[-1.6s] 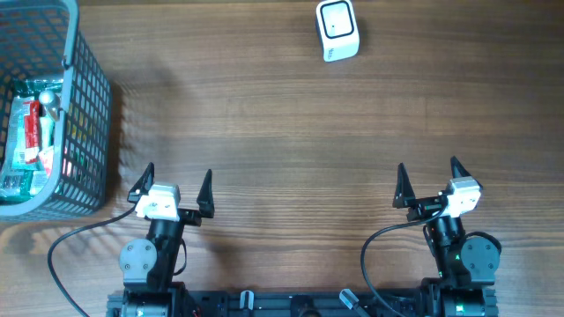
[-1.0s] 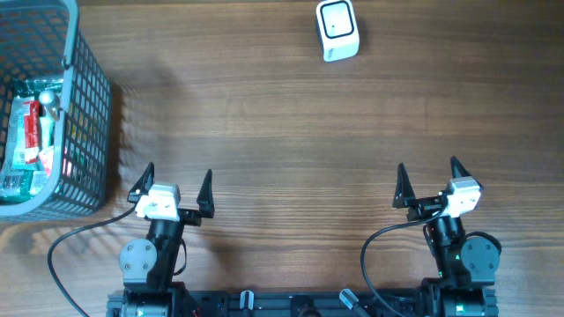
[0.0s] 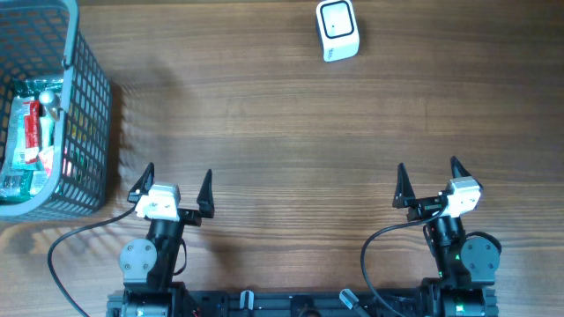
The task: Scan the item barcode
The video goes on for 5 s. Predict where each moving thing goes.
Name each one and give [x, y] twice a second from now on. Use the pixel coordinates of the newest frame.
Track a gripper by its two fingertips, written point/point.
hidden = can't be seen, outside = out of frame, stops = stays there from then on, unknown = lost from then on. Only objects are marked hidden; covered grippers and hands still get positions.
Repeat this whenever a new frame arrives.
yellow liquid bottle: [63, 115] [63, 115] [63, 115] hidden [63, 115] [63, 115] [63, 115] [63, 111] [62, 101] stops
robot's left gripper: [154, 165]/[200, 169] [153, 163]/[200, 169] [62, 145]/[144, 157] [137, 64]/[190, 72] outside/[13, 38] [10, 98]/[55, 86] [48, 119]/[81, 108] [65, 114]/[83, 107] [29, 78]/[45, 72] [36, 102]/[71, 92] [61, 108]/[76, 103]

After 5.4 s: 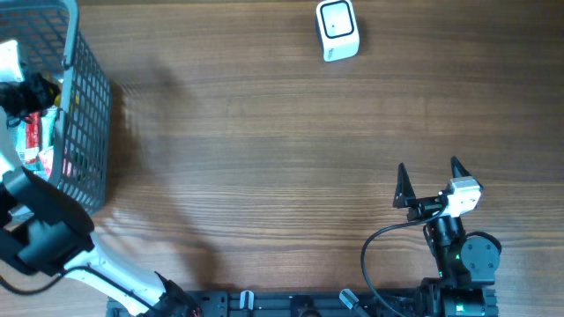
yellow liquid bottle: [58, 94] hidden [257, 203] [259, 198] [260, 193] [261, 187] [256, 174] [248, 181] [243, 185] [242, 179] [242, 172]
robot's left gripper: [53, 93]/[61, 91] outside [125, 50]/[141, 51] [261, 182]/[293, 191] [251, 246]/[259, 246] [238, 195]/[244, 193] [209, 145]/[240, 126] [238, 184]/[270, 162] [216, 170]/[246, 152] [224, 172]/[250, 160] [232, 139]/[247, 134]

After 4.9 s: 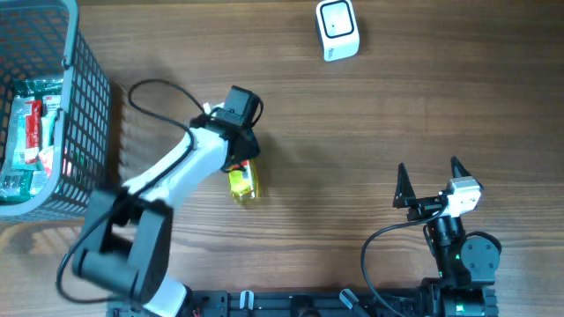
yellow liquid bottle: [242, 172] hidden hidden hidden [345, 136] stops
green-lidded jar: [72, 166] [72, 166] [72, 166] [72, 166] [72, 166] [72, 166] [72, 166] [72, 166] [72, 167] [70, 170] [91, 144]
robot's left gripper: [231, 157]/[246, 151] [254, 112]/[274, 111] [306, 89]/[319, 90] [341, 105]/[355, 108] [334, 115]/[375, 126] [246, 50]/[304, 62] outside/[25, 47] [16, 125]/[17, 125] [30, 153]/[45, 136] [36, 175]/[66, 140] [73, 176]/[91, 155]

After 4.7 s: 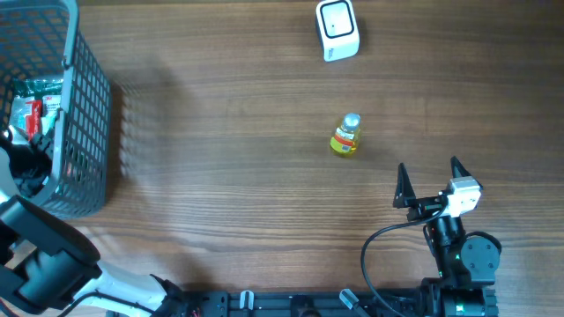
green-lidded jar: [69, 171] [105, 125] [142, 80] [192, 76] [262, 132] [276, 146] stops
robot's left gripper: [56, 183]/[82, 151] [74, 171]/[86, 157] outside/[9, 47] [231, 88]/[251, 87] [269, 137]/[287, 138] [261, 141]/[298, 143] [160, 31]/[212, 28] outside/[14, 46] [1, 135]/[44, 110] [28, 135]/[72, 127] [32, 146]/[74, 140]

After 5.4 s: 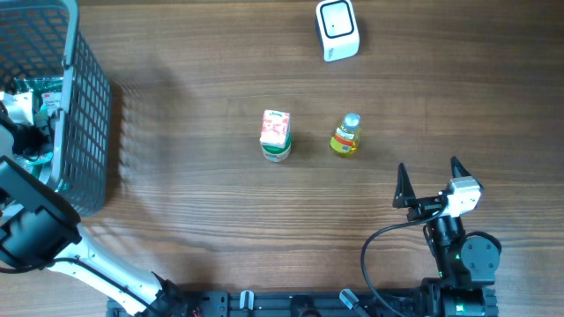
large green packet: [34, 137] [2, 114] [155, 81] [191, 118] [198, 125] stops
small pale teal packet: [34, 141] hidden hidden [204, 125] stops
grey plastic basket: [41, 109] [41, 109] [41, 109] [41, 109] [41, 109] [36, 110] [30, 111] stops
robot's left gripper: [53, 142]/[54, 142] outside [154, 83]/[157, 82] [201, 124]/[215, 125] [179, 94]/[215, 95] [83, 98]/[130, 80] stops
robot's right gripper: [402, 165]/[450, 158] [402, 165]/[450, 158] [402, 165]/[450, 158] [402, 165]/[450, 158] [402, 165]/[450, 158] [402, 165]/[450, 158] [402, 165]/[450, 158] [406, 161]/[454, 153] [402, 116]/[431, 119] [344, 129]/[376, 116] [342, 135]/[358, 125]

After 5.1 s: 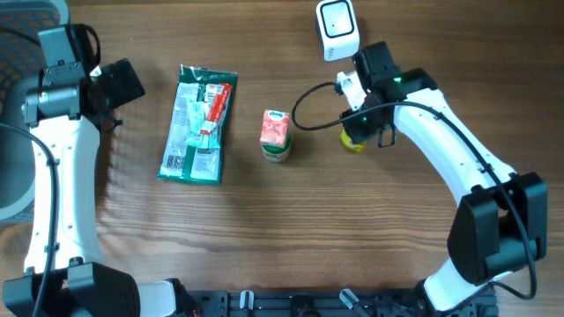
yellow liquid bottle: [356, 132] [393, 132] [393, 134] [393, 134] [388, 135] [369, 139] [356, 143] [343, 151] [333, 158] hidden hidden
robot's right gripper: [348, 132]/[363, 124] [379, 124]/[415, 126] [381, 127]/[415, 130] [386, 128]/[407, 129] [385, 128]/[403, 130] [385, 131]/[393, 132] [374, 139]/[377, 139] [349, 154]/[352, 153] [349, 154]/[352, 152] [375, 126]/[387, 127] [355, 7]/[370, 0]

